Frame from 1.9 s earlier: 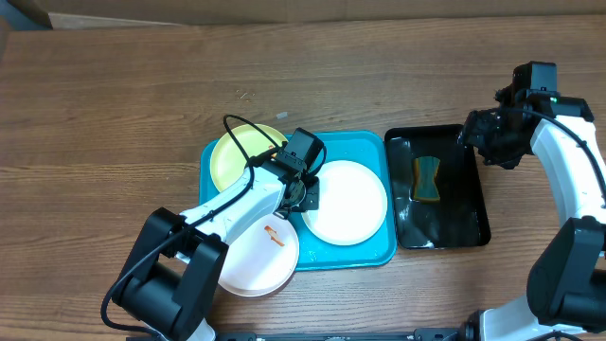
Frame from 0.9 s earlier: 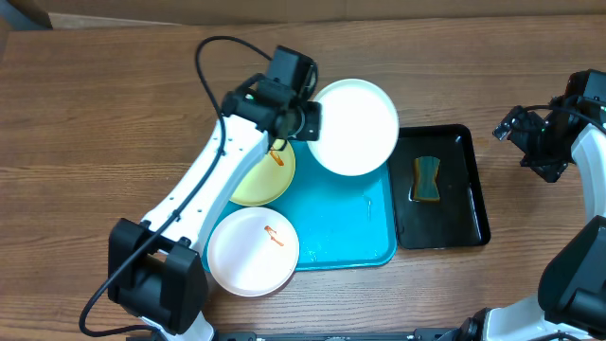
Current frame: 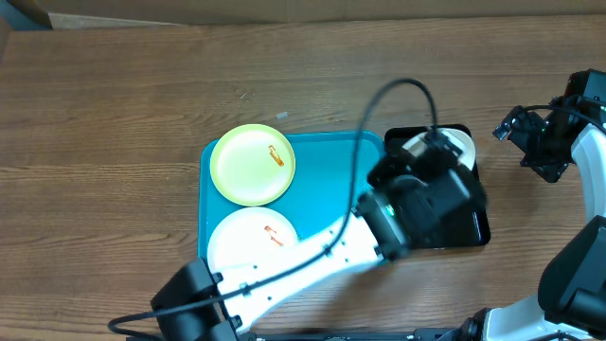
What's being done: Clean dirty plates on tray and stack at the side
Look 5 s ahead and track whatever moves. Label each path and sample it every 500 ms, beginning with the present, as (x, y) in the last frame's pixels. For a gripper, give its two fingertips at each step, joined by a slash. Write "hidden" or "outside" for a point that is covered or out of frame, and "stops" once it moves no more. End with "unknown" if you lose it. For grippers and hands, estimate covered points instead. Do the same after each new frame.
white plate: (438, 159) (443, 155) (429, 156) (415, 156) (242, 102) (119, 122) (140, 154) (152, 152) stops
robot's left gripper: (401, 151)/(402, 151) (416, 143)/(416, 143) (415, 132)/(415, 132) (378, 127)/(378, 127) (190, 105)/(191, 105) (80, 146)/(80, 146) (102, 176)/(102, 176) (126, 180)/(145, 160) (181, 167)/(201, 156) (196, 173)/(216, 166) (217, 175)/(226, 172)

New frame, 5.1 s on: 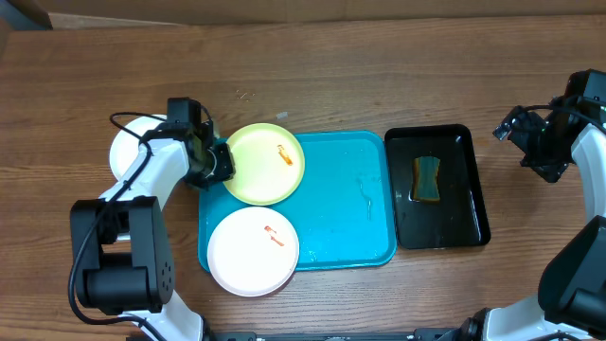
yellow-green plate: (262, 164) (314, 175) (332, 179) stops
green and yellow sponge: (426, 179) (426, 179) (426, 179) (426, 179) (426, 179) (426, 179) (427, 186) (429, 193) stops
robot's left gripper: (224, 174)/(232, 171) (274, 183)/(284, 182) (288, 187)/(296, 188) (287, 184)/(293, 184) stops
robot's right gripper: (497, 135)/(532, 166) (497, 135)/(532, 166) (497, 135)/(532, 166) (500, 123)/(535, 153) (445, 150)/(471, 169) (418, 177)/(450, 184) (427, 199)/(433, 200) (414, 187)/(451, 194) (429, 201)/(435, 202) (418, 188)/(443, 192) (424, 182)/(443, 186)

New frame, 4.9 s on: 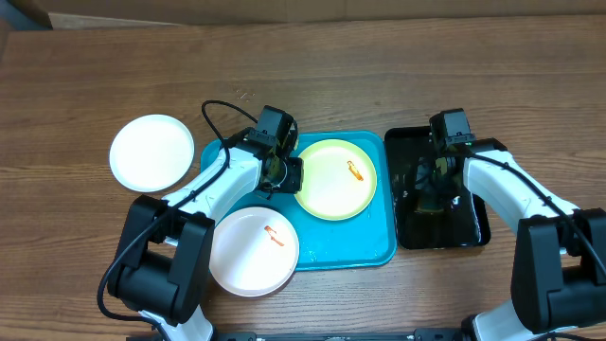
green and yellow sponge: (430, 192) (430, 191) (431, 192) (431, 192) (431, 192) (431, 193) (434, 207) (433, 207) (432, 207) (432, 206) (433, 198)
robot's right gripper: (428, 184)/(436, 186) (421, 172)/(444, 176) (418, 180)/(455, 187) (421, 190)/(455, 196) (421, 191)/(454, 196) (423, 197)/(445, 201) (428, 216)/(445, 219) (419, 197)/(446, 203) (426, 208)/(439, 210) (432, 209)/(433, 209) (437, 190)/(437, 190)

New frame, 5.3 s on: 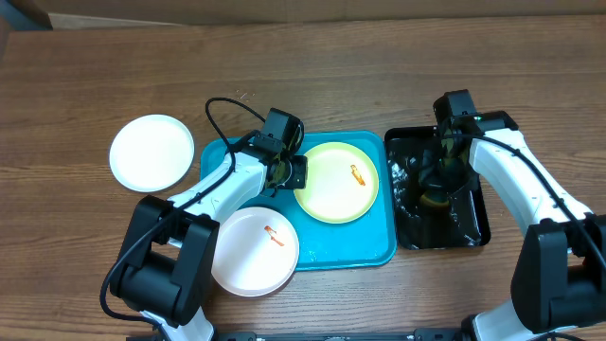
green and yellow sponge: (435, 188) (425, 180) (389, 155) (358, 169) (362, 172) (356, 176) (343, 175) (380, 164) (390, 152) (367, 150) (349, 154)
robot's right gripper: (437, 186)/(438, 186) (431, 186)/(431, 186) (378, 153)/(378, 153) (367, 164)/(367, 164) (366, 172)/(367, 172) (353, 176)/(353, 176) (336, 188)/(336, 188) (377, 162)/(378, 162) (395, 151)/(395, 151) (345, 159)/(345, 159) (348, 158)/(349, 158)

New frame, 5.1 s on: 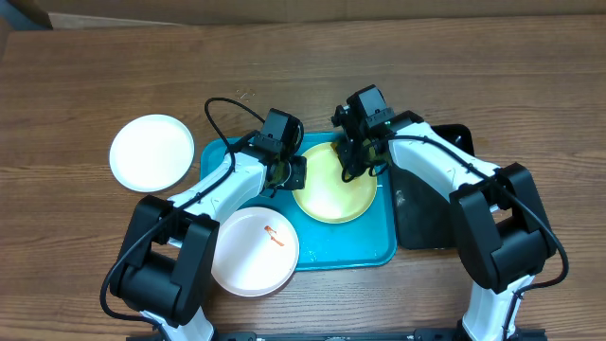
green and yellow sponge: (346, 154) (336, 151) (327, 147) (332, 144) (339, 145) (343, 150) (346, 149) (351, 154) (353, 181) (340, 185) (336, 168)
robot's right gripper: (349, 160)/(349, 160) (331, 153)/(331, 153) (325, 148)/(325, 148) (335, 144)/(335, 144) (342, 145)/(342, 145) (345, 151)/(346, 151) (350, 166)/(350, 166) (352, 155)/(352, 155) (354, 186)/(354, 186) (338, 187)/(338, 187) (333, 169)/(333, 169)

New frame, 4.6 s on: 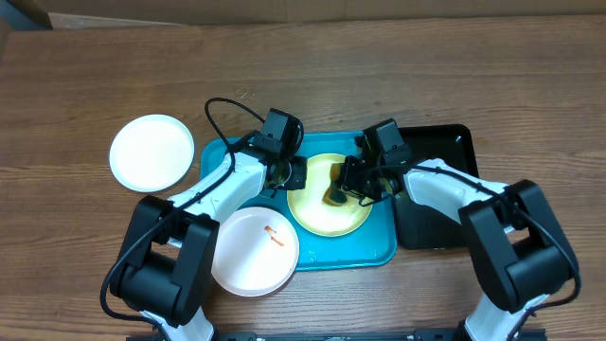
green and yellow sponge: (336, 185) (338, 174) (348, 199) (353, 198) (354, 198) (350, 200) (343, 195) (331, 189) (336, 184) (345, 180) (350, 178)
robot's right gripper: (333, 184)/(333, 184) (337, 174)/(337, 174) (342, 200)/(342, 200) (355, 202)/(355, 202) (354, 199)/(354, 199) (350, 202)/(350, 202) (343, 196)/(343, 196) (325, 190)/(325, 190) (344, 198)/(344, 198) (325, 203)/(325, 203) (389, 164)/(390, 164)

